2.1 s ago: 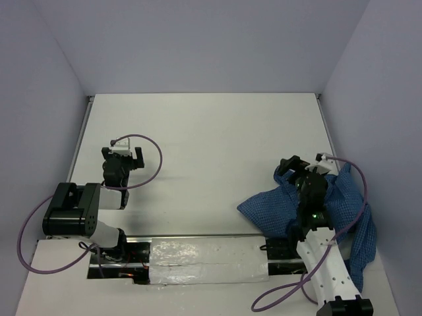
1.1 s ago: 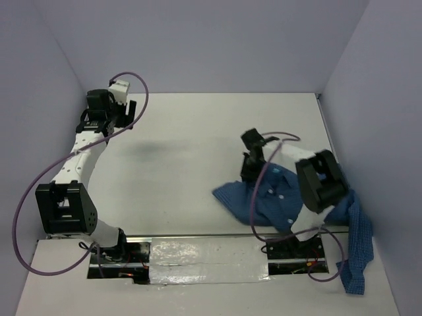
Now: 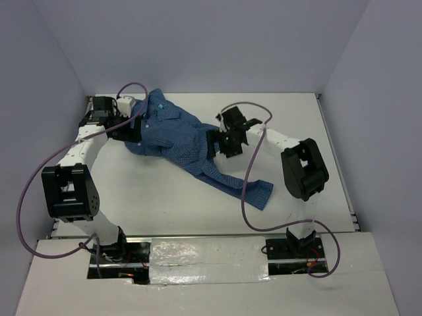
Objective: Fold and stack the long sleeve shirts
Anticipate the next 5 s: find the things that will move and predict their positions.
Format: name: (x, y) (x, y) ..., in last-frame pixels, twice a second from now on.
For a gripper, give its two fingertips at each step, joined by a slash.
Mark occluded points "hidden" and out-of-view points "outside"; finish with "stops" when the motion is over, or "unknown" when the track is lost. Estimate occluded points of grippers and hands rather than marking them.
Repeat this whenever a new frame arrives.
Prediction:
blue checked long sleeve shirt: (182, 141) (176, 138) (181, 122) (200, 128) (203, 146) (184, 143) (165, 140) (166, 141) (175, 144) stops
robot's left gripper: (123, 135)/(141, 138) (116, 140)/(134, 143) (65, 91)/(87, 90) (196, 126)/(206, 138) (209, 162)/(216, 180) (189, 155)/(189, 155) (140, 67)/(140, 67) (175, 117)/(185, 132) (147, 169)/(151, 188) (146, 170)/(147, 171) (149, 169)/(149, 169)
robot's right gripper: (208, 158)/(225, 156) (184, 165)/(184, 165) (222, 44)/(222, 44) (289, 105)/(289, 105) (284, 107)/(284, 107) (254, 116)/(254, 116) (195, 128)/(195, 128) (228, 138)/(228, 138) (234, 143)/(234, 143) (234, 132)/(243, 135) (269, 117)/(285, 124)

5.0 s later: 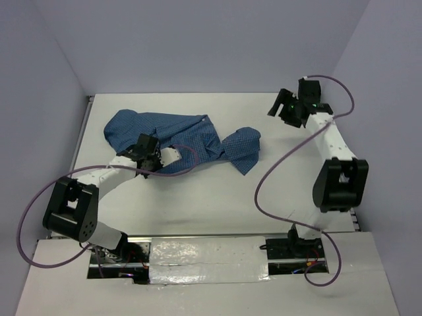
blue checked long sleeve shirt: (177, 143) (177, 143) (177, 142) (174, 144) (176, 149) (177, 150) (174, 153) (158, 170) (225, 99) (280, 64) (223, 142)
robot's left gripper: (149, 168)/(149, 168) (148, 170)/(148, 170) (147, 170)/(147, 170) (144, 169)/(144, 169) (143, 167)/(143, 167) (142, 166)/(142, 166) (138, 170)/(138, 170) (131, 188)/(131, 188) (159, 44)/(159, 44) (136, 32)/(136, 32) (142, 162)/(142, 162)
robot's right gripper: (268, 114)/(284, 122) (249, 160)/(264, 163) (243, 155)/(258, 155) (252, 169)/(252, 169) (226, 193)/(245, 189) (238, 193)/(256, 197) (239, 197)/(239, 197) (236, 181)/(236, 181) (300, 0)/(300, 0) (327, 23)/(327, 23) (261, 161)/(261, 161)

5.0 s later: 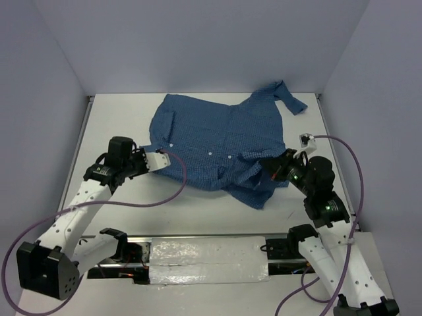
blue checked long sleeve shirt: (224, 142) (219, 146) (213, 149) (229, 66) (216, 97) (195, 140) (186, 152) (186, 158) (186, 165) stops
robot's left gripper: (143, 162)/(143, 162) (133, 184)/(133, 184) (135, 173)/(135, 173) (125, 14)/(125, 14) (142, 116)/(142, 116) (132, 184)/(132, 185) (124, 180)/(124, 180) (125, 194)/(125, 194) (119, 191)/(123, 213) (102, 138)/(120, 155) (82, 148)/(103, 151)
robot's right gripper: (261, 160)/(261, 160) (262, 180)/(262, 180) (247, 133)/(247, 133) outside (270, 69)/(270, 69) (247, 179)/(247, 179) (259, 176)/(259, 176) (258, 196)/(258, 196) (252, 212)/(269, 217) (251, 155)/(266, 156) (243, 164)/(260, 167)

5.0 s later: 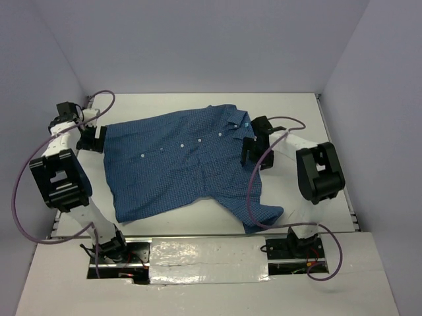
blue checked long sleeve shirt: (186, 165) (189, 166) (205, 158) (205, 158) (205, 158) (205, 158) (205, 157) (205, 149) (200, 138) stops
robot's left gripper: (81, 148)/(102, 151) (105, 136)/(113, 138) (135, 107)/(146, 112) (106, 114)/(120, 126) (125, 186)/(125, 207) (130, 189)/(131, 200) (133, 195)/(133, 195) (136, 169)/(136, 169) (133, 144)/(133, 144) (135, 142)/(135, 142) (101, 116)/(121, 120)
robot's right gripper: (243, 165)/(260, 168) (257, 165)/(257, 165) (266, 166)/(266, 166) (269, 149)/(288, 157) (266, 191)/(286, 202) (263, 208)/(283, 219) (266, 221)/(267, 222) (261, 177)/(261, 177) (253, 117)/(253, 117) (250, 114)/(250, 114) (254, 100)/(273, 107)

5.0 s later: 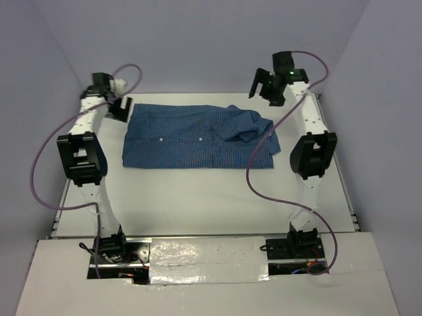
blue checked long sleeve shirt: (200, 138) (200, 138) (200, 138) (196, 156) (196, 163) (196, 169) stops
robot's left gripper: (105, 116)/(124, 121) (116, 153)/(133, 154) (133, 160)/(137, 160) (122, 166)/(122, 166) (107, 181)/(116, 184) (136, 147)/(144, 153) (161, 140)/(166, 148) (182, 139)/(185, 149) (193, 136)/(198, 144) stops
robot's right gripper: (251, 97)/(270, 104) (261, 155)/(279, 164) (258, 163)/(264, 167) (266, 181)/(266, 181) (269, 179)/(283, 187) (248, 164)/(264, 165) (243, 142)/(243, 142) (232, 122)/(247, 124) (250, 137)/(263, 143) (249, 140)/(263, 146) (247, 144)/(253, 146)

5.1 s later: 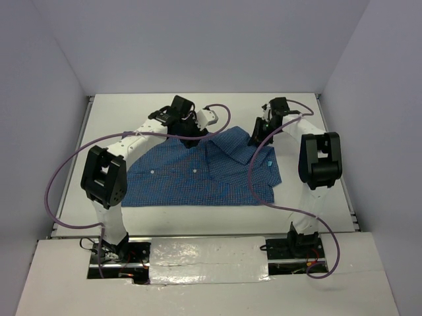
robot's left gripper: (193, 136)/(197, 145) (194, 138)/(196, 147) (213, 170)/(210, 187) (222, 175)/(217, 193) (221, 176)/(218, 193) (215, 145)/(220, 158) (209, 164)/(214, 175) (222, 185)/(217, 199) (234, 206)/(225, 217) (236, 212)/(235, 214) (237, 212)/(237, 212)
robot's right gripper: (249, 145)/(251, 145) (245, 145)/(245, 145) (234, 163)/(234, 163) (239, 180)/(239, 180) (246, 191)/(254, 197) (253, 158)/(259, 160) (249, 172)/(260, 176) (245, 200)/(258, 205) (247, 200)/(252, 203) (245, 201)/(254, 205) (254, 208)/(254, 208)

